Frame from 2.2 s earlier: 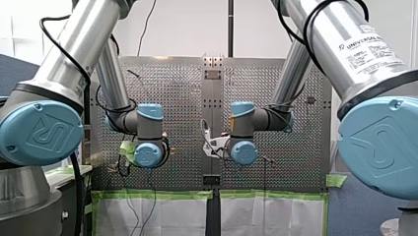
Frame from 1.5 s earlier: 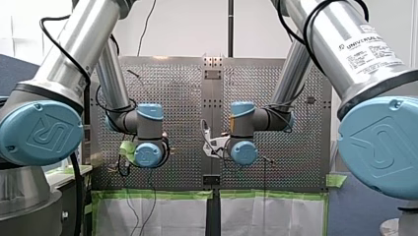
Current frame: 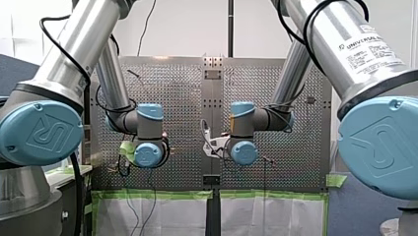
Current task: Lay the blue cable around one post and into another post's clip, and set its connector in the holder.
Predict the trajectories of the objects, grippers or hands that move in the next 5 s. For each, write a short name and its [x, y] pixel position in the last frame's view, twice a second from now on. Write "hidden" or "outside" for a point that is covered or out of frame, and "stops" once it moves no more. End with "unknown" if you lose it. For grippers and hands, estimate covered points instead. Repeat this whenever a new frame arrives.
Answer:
blue cable: [153, 179] [153, 179] [153, 179] [153, 179] [153, 179] [155, 175] [156, 172] [157, 161] [160, 145] [156, 134] [149, 128]
robot's left gripper: [164, 144] [164, 144] [164, 144] [164, 144] [164, 145] [169, 142] [165, 143] [166, 125] [166, 102] [157, 80] [146, 50]
robot's right gripper: [227, 140] [227, 140] [227, 140] [227, 140] [223, 139] [223, 144] [222, 134] [223, 108] [220, 78] [217, 56] [213, 54]

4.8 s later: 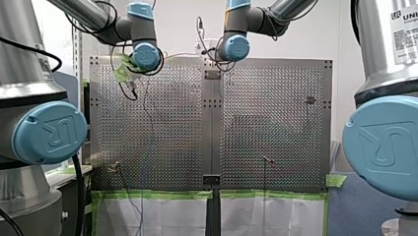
blue cable: [152, 131] [145, 124] [143, 120] [140, 116] [131, 117] [118, 121] [117, 123] [120, 127] [120, 128] [125, 123] [133, 120]
robot's left gripper: [152, 63] [142, 40] [139, 51] [135, 40] [124, 44] [112, 49] [112, 61] [114, 74] [117, 77] stops
robot's right gripper: [215, 53] [208, 58] [198, 45] [192, 41] [186, 40] [176, 45] [175, 48] [185, 53] [201, 72] [223, 82] [240, 71]

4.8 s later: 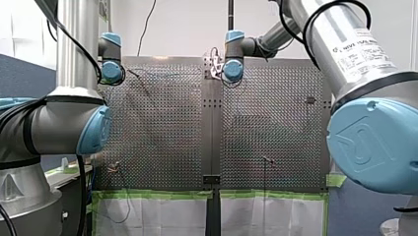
blue cable: [129, 120] [138, 119] [146, 119] [161, 117] [178, 122] [185, 126] [188, 133] [190, 141] [190, 148] stops
robot's right gripper: [234, 76] [250, 64] [265, 91] [293, 121] [318, 147] [324, 156] [318, 177] [320, 200] [328, 198] [309, 190] [306, 183]

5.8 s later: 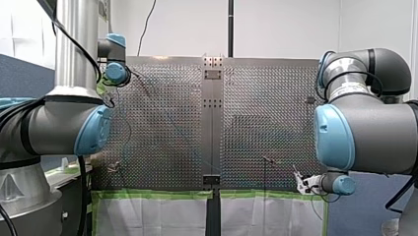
blue cable: [189, 147] [187, 151] [186, 153] [187, 152] [184, 152] [182, 152] [181, 151] [182, 151] [184, 151] [187, 148] [190, 145]
robot's right gripper: [302, 182] [295, 188] [295, 183] [304, 181] [285, 170] [280, 169] [277, 161] [283, 164] [289, 173] [299, 173] [307, 171]

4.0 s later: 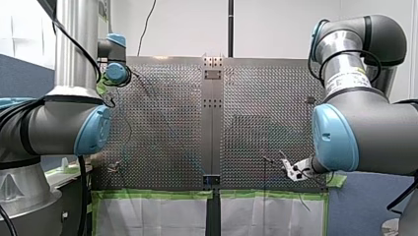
blue cable: [184, 151] [187, 148] [190, 145] [192, 140] [194, 137] [196, 137] [197, 136] [197, 136] [197, 136] [195, 139] [193, 142]
robot's right gripper: [289, 173] [299, 173] [307, 171] [315, 162] [322, 155] [322, 149] [321, 142] [321, 142] [320, 144] [318, 149] [314, 150]

